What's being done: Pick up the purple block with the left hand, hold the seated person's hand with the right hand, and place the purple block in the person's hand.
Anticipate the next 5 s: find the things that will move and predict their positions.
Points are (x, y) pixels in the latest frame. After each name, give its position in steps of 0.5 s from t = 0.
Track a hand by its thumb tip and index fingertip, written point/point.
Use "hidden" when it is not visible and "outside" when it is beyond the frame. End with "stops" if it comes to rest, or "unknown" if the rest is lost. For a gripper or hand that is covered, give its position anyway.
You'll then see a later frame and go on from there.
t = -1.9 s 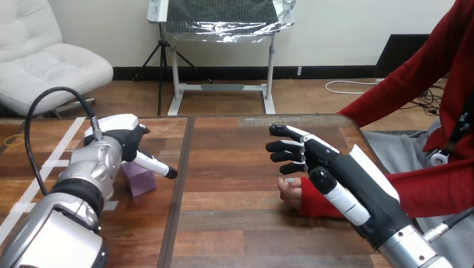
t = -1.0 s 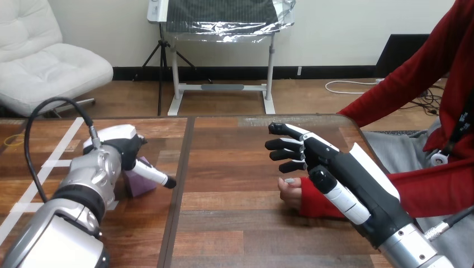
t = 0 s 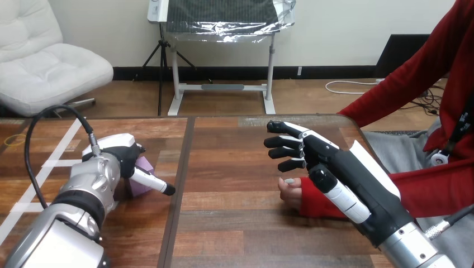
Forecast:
purple block: (138, 176) (138, 176) (138, 176) (139, 176) (141, 177) (143, 184) (142, 184) (140, 183) (139, 184) (140, 184) (144, 178)
left robot hand: (173, 192)/(144, 150) (173, 194)/(145, 151) (167, 196)/(146, 154) (156, 203)/(147, 158) (152, 204)/(147, 161) (154, 202)/(148, 162) (156, 201)/(147, 164) (155, 201)/(144, 164) (155, 203)/(144, 166) (156, 201)/(144, 164) (159, 195)/(147, 158)

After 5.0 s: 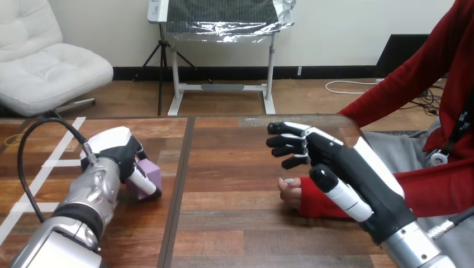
purple block: (144, 178) (147, 165) (154, 148) (160, 131) (164, 125) (166, 124) (167, 113) stops
left robot hand: (159, 195)/(147, 158) (165, 181)/(149, 145) (174, 162)/(155, 125) (182, 144)/(163, 108) (188, 139)/(171, 105) (190, 138)/(175, 104) (191, 126)/(174, 92) stops
right robot hand: (313, 170)/(268, 128) (316, 166)/(285, 117) (313, 164)/(304, 106) (312, 165)/(321, 100) (323, 177)/(331, 116) (335, 193)/(341, 135) (335, 206)/(333, 144) (341, 223)/(333, 158) (343, 232)/(332, 170) (344, 241)/(333, 176) (337, 236)/(332, 176)

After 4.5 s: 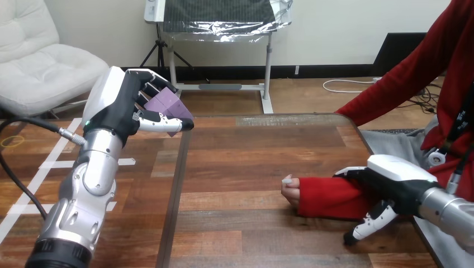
purple block: (169, 112) (169, 113) (169, 114) (167, 117) (168, 121) (167, 121) (167, 124) (169, 124) (172, 123) (176, 130) (183, 139)
left robot hand: (193, 125)/(176, 91) (193, 126)/(176, 92) (193, 126)/(176, 92) (193, 130)/(176, 97) (193, 134)/(176, 100) (192, 135)/(176, 101) (191, 136)/(176, 103) (193, 137)/(178, 104) (196, 135)/(181, 103) (201, 142)/(185, 110) (207, 150)/(192, 120)
right robot hand: (344, 241)/(333, 176) (337, 236)/(332, 176) (329, 232)/(330, 176) (323, 225)/(328, 177) (321, 223)/(326, 178) (321, 224)/(327, 179) (324, 225)/(330, 179) (327, 223)/(333, 177) (330, 215)/(335, 169) (324, 195)/(335, 150) (320, 184)/(334, 138)
human hand: (283, 181)/(284, 181) (281, 181)/(283, 182) (279, 181)/(281, 183) (275, 181)/(277, 184) (270, 182)/(273, 191) (270, 183)/(273, 192) (273, 182)/(276, 192) (274, 181)/(278, 190) (276, 172)/(279, 183) (275, 150)/(277, 161) (271, 136)/(273, 148)

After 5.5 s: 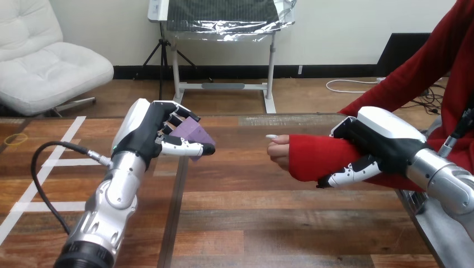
purple block: (192, 138) (201, 133) (218, 130) (236, 128) (255, 127) (263, 126) stops
left robot hand: (215, 150)/(199, 119) (223, 144)/(207, 114) (241, 141)/(226, 111) (258, 138)/(244, 109) (276, 136)/(261, 107) (282, 135)/(270, 108) (282, 135)/(270, 108) (281, 138)/(269, 110) (281, 138)/(270, 111) (281, 139)/(268, 113) (282, 134)/(266, 111)
right robot hand: (317, 184)/(330, 137) (316, 185)/(329, 137) (314, 183)/(328, 135) (307, 180)/(324, 134) (303, 177)/(320, 132) (301, 178)/(318, 132) stops
human hand: (267, 136)/(269, 147) (267, 131)/(258, 154) (269, 122)/(243, 162) (267, 116)/(236, 171) (267, 113)/(238, 157) (271, 110)/(253, 145) (271, 110)/(253, 145) (270, 112)/(253, 147) stops

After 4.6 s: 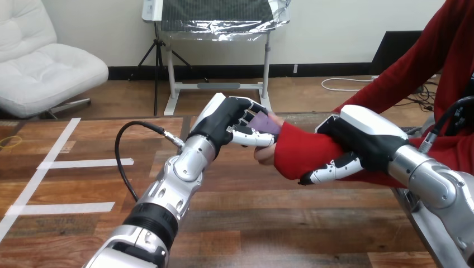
purple block: (265, 131) (264, 128) (263, 124) (262, 124) (262, 128) (259, 127) (260, 132) (269, 146) (278, 160) (282, 165) (282, 167)
left robot hand: (281, 139)/(268, 113) (283, 132)/(266, 110) (284, 126)/(263, 107) (283, 123)/(261, 106) (278, 118)/(261, 104) (271, 118)/(256, 103) (264, 122)/(252, 107) (257, 123)/(247, 109) (250, 124)/(243, 111) (244, 126)/(239, 113) (232, 127)/(229, 111)
right robot hand: (298, 181)/(315, 134) (299, 178)/(316, 131) (300, 176)/(318, 128) (300, 176)/(318, 128) (298, 177)/(316, 130) (295, 171)/(313, 127) (290, 163)/(294, 126) (294, 159)/(297, 121) (298, 155)/(300, 117) (303, 150)/(304, 108) (314, 139)/(306, 90)
human hand: (269, 113)/(255, 150) (270, 109)/(255, 148) (271, 105)/(255, 147) (270, 105)/(255, 146) (268, 109)/(254, 147) (265, 109)/(253, 146) (260, 112)/(252, 152) (273, 128)/(260, 163) (285, 144)/(268, 175) (291, 150)/(272, 180) (290, 151)/(271, 182)

